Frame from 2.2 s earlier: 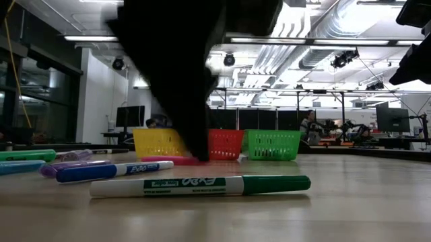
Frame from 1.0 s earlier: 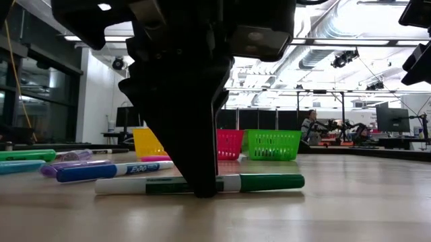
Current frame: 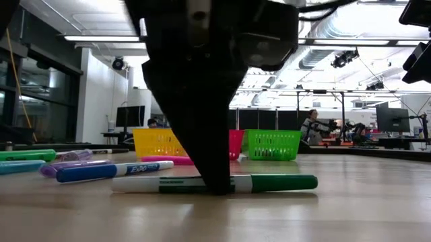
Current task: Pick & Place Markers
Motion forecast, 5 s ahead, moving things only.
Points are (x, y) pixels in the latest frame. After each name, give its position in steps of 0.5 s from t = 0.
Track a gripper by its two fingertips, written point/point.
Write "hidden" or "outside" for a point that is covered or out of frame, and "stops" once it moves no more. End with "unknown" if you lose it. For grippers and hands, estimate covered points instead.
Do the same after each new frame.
green Expo marker: (215, 184) (224, 175) (224, 109) (222, 87) (215, 102) (210, 120) (209, 130) (213, 133) (216, 136) (216, 143) (216, 149)
robot's left gripper: (210, 229)/(211, 231) (229, 180)/(231, 179) (222, 103)/(224, 102) (227, 89)/(229, 88) (219, 96)/(221, 95) (211, 120)/(214, 119) (209, 132)/(212, 132) (211, 130)/(214, 130) (214, 129)/(222, 128) (220, 124)/(228, 123) (218, 109)/(226, 107)
robot's right gripper: (418, 71)/(409, 81) (414, 70)/(405, 80) (406, 70)/(399, 79) (396, 66)/(391, 75) (388, 60)/(384, 69) (390, 60)/(385, 69) (392, 60)/(386, 69) stops

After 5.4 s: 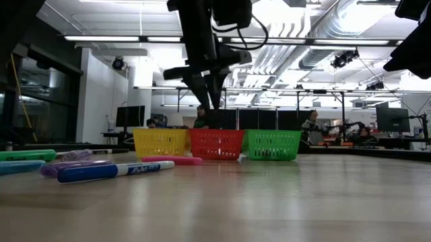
robot's left gripper: (209, 108)/(216, 107) (205, 83)/(213, 80) (246, 45)/(253, 35) (186, 75)/(195, 66) (148, 101)/(160, 93) (148, 121)/(160, 115) (143, 116)/(154, 111) (148, 115)/(160, 109) (174, 104)/(186, 96) (176, 104)/(194, 90) (154, 106)/(175, 97)

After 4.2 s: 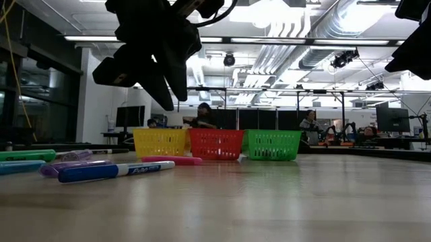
blue Expo marker: (116, 171) (116, 171) (115, 171) (114, 171) (113, 170) (112, 170) (112, 169) (114, 169) (124, 161) (168, 118) (200, 98)
robot's left gripper: (174, 105)/(186, 96) (174, 102)/(195, 85) (146, 124)/(166, 120) (134, 160)/(153, 164) (133, 170)/(151, 174) (141, 173)/(154, 176) (143, 174)/(152, 176) (146, 175)/(149, 176) (153, 159)/(155, 159) (192, 112)/(193, 111) (219, 89)/(220, 89)
robot's right gripper: (395, 59)/(389, 69) (395, 59)/(389, 69) (398, 60)/(392, 70) (399, 58)/(392, 68) (403, 62)/(396, 73) stops

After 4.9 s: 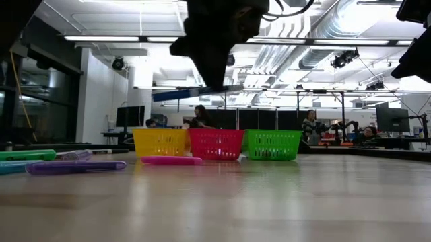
blue Expo marker: (198, 92) (210, 123) (222, 153) (225, 159) stops
robot's left gripper: (215, 90)/(217, 89) (222, 98)/(222, 98) (226, 98)/(226, 98) (241, 57)/(241, 57) (235, 23)/(235, 23) (189, 16)/(189, 16) (171, 11)/(171, 11) (169, 6)/(169, 6) (167, 6)/(167, 6) stops
robot's right gripper: (403, 65)/(396, 75) (402, 64)/(395, 74) (399, 64)/(393, 74) (354, 69)/(349, 78) (281, 69)/(282, 76) (252, 101)/(255, 107) (244, 133)/(251, 137) (238, 139)/(248, 139) (235, 144)/(249, 143) (236, 151)/(251, 148) (233, 167)/(252, 164)

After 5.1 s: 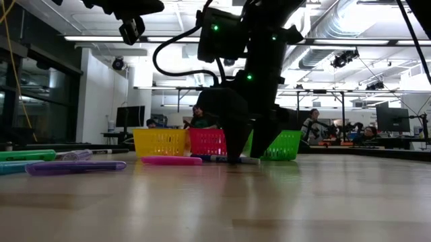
blue Expo marker: (225, 159) (225, 159) (224, 159) (222, 159) (220, 159) (226, 144) (220, 93) (220, 101) (219, 115) (218, 128) (218, 139)
robot's right gripper: (233, 167)/(252, 165) (234, 170)/(250, 169) (248, 172)/(255, 172) (254, 181)/(255, 180) (250, 170)/(251, 170) (258, 141)/(258, 141) (242, 91)/(242, 92) (228, 100)/(228, 101) (224, 99)/(225, 99) (221, 123)/(222, 123) (222, 131)/(223, 132)

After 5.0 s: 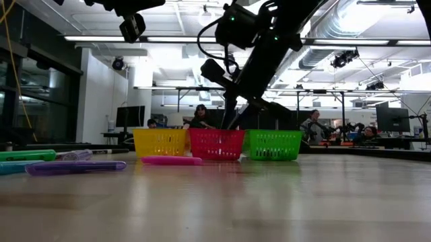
blue Expo marker: (218, 139) (218, 149) (218, 153) stops
robot's left gripper: outside outside (164, 0)/(164, 0) (169, 12)/(169, 12) (178, 40)/(178, 40) (161, 86)/(166, 81) (133, 116)/(142, 112) (108, 130)/(116, 132) (102, 142)/(109, 144) (102, 143)/(109, 144) (95, 159)/(101, 160)
robot's right gripper: (222, 131)/(223, 132) (218, 129)/(226, 133) (222, 82)/(230, 88) (277, 42)/(283, 47) (306, 50)/(309, 58) (333, 54)/(333, 64) (340, 45)/(338, 55) (342, 44)/(339, 55) (341, 40)/(339, 51) stops

